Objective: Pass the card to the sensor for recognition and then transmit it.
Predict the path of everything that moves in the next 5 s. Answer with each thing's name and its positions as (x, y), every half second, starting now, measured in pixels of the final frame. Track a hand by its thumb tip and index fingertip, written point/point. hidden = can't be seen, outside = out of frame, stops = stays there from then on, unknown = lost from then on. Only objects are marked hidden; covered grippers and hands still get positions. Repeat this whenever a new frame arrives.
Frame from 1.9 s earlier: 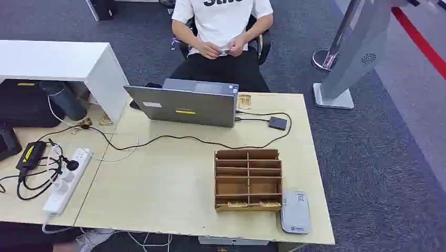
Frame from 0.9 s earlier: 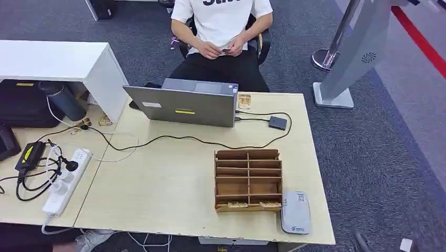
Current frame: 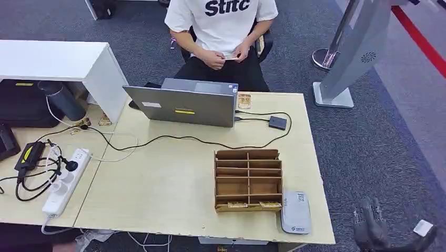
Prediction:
gold printed card: (229, 57) (226, 66) (234, 60) (239, 67) (245, 75) (249, 95) (250, 91) (245, 84) (249, 103) (265, 118) (308, 153)
robot hand: (365, 200)/(358, 208) (370, 189)/(369, 184) (355, 171)/(376, 150) (323, 148)/(338, 120) (291, 125)/(300, 89) (264, 114)/(271, 67) (252, 96)/(256, 64) (246, 88)/(248, 73) (250, 107)/(251, 97) (264, 122)/(266, 113) (305, 157)/(311, 148)
human hand on the left: (225, 56)/(224, 61) (222, 65)/(222, 70) (232, 58)/(230, 63) (234, 62)/(232, 68) (236, 66)/(234, 73) (236, 86)/(230, 93) (241, 86)/(234, 93) (213, 53)/(209, 59) (157, 59)/(150, 63) (151, 82)/(141, 84) (151, 84)/(142, 86)
human hand on the right: (234, 54)/(236, 60) (233, 63)/(234, 69) (238, 56)/(238, 60) (238, 58)/(239, 63) (239, 61)/(239, 67) (243, 64)/(242, 70) (246, 65)/(244, 71) (245, 64)/(244, 70) (241, 65)/(241, 70) (240, 65)/(238, 71) (239, 66)/(238, 73)

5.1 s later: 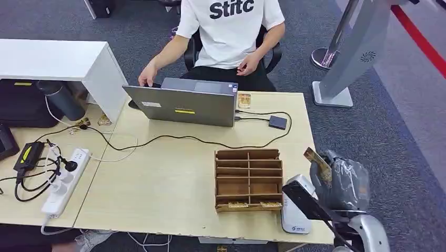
gold printed card: (318, 161) (312, 172) (300, 186) (295, 196) (293, 201) (293, 203) (298, 174) (270, 135) (237, 88) (227, 72) hidden
robot hand: (314, 166)/(322, 157) (309, 176)/(315, 165) (298, 189)/(303, 176) (294, 200)/(298, 187) (293, 205)/(296, 192) (293, 206)/(295, 194) (299, 179)/(301, 168) (271, 139)/(273, 129) (236, 93)/(236, 79) (228, 100)/(226, 72) (222, 113)/(219, 65)
human hand on the left: (151, 84)/(141, 86) (150, 83)/(142, 85) (147, 79)/(140, 78) (154, 81)/(146, 80) (158, 82)/(149, 81) (158, 83)/(150, 81) (158, 83)/(150, 81) (200, 38)/(197, 44) (231, 77)/(230, 85) (227, 65)/(225, 72) (229, 69)/(227, 74)
human hand on the right: (239, 67)/(238, 74) (240, 67)/(239, 74) (240, 74)/(239, 80) (235, 77)/(237, 83) (233, 78)/(236, 84) (233, 77)/(237, 85) (234, 77)/(237, 84) (236, 76)/(238, 84) (249, 71)/(251, 79) (246, 74)/(248, 81) (249, 74)/(251, 83)

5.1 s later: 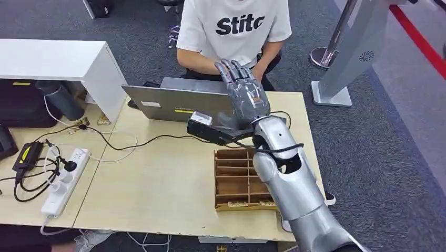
gold printed card: (270, 205) (270, 205) (270, 205) (270, 205) (270, 205) (270, 205) (270, 205) (270, 205) (271, 204) (272, 203) (271, 195)
robot hand: (220, 116)/(217, 64) (237, 148)/(236, 97) (254, 180)/(254, 130) (271, 212)/(272, 164) (273, 220)/(270, 172) (273, 226)/(268, 179) (271, 230)/(264, 183) (271, 229)/(265, 184) (273, 220)/(269, 188) (275, 208)/(273, 196) (275, 199)/(274, 188)
human hand on the left: (230, 70)/(227, 74) (229, 68)/(226, 73) (228, 67)/(225, 71) (227, 65)/(224, 70) (224, 53)/(220, 57) (221, 49)/(217, 53) (218, 56)/(214, 61) (217, 58)/(214, 65) (209, 60)/(206, 66) (195, 61)/(192, 68) (150, 72)/(143, 82)
human hand on the right: (249, 74)/(252, 83) (247, 77)/(249, 85) (244, 80)/(247, 87) (242, 83)/(245, 90) (241, 72)/(244, 82) (242, 64)/(245, 75) (248, 61)/(250, 72) stops

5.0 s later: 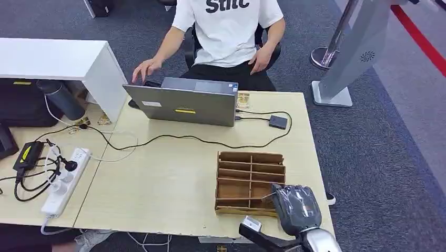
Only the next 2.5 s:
gold printed card: (271, 195) (268, 183) (256, 159) (245, 141) (237, 125) (229, 108)
robot hand: (275, 199)/(274, 188) (274, 186)/(272, 177) (265, 163)/(263, 154) (254, 143)/(252, 134) (245, 127)/(243, 117) (236, 112)/(234, 100)
human hand on the left: (150, 72)/(143, 82) (169, 65)/(166, 71) (218, 72)/(213, 77) (217, 77)/(211, 81) (220, 86)/(212, 93) (228, 96)/(217, 108)

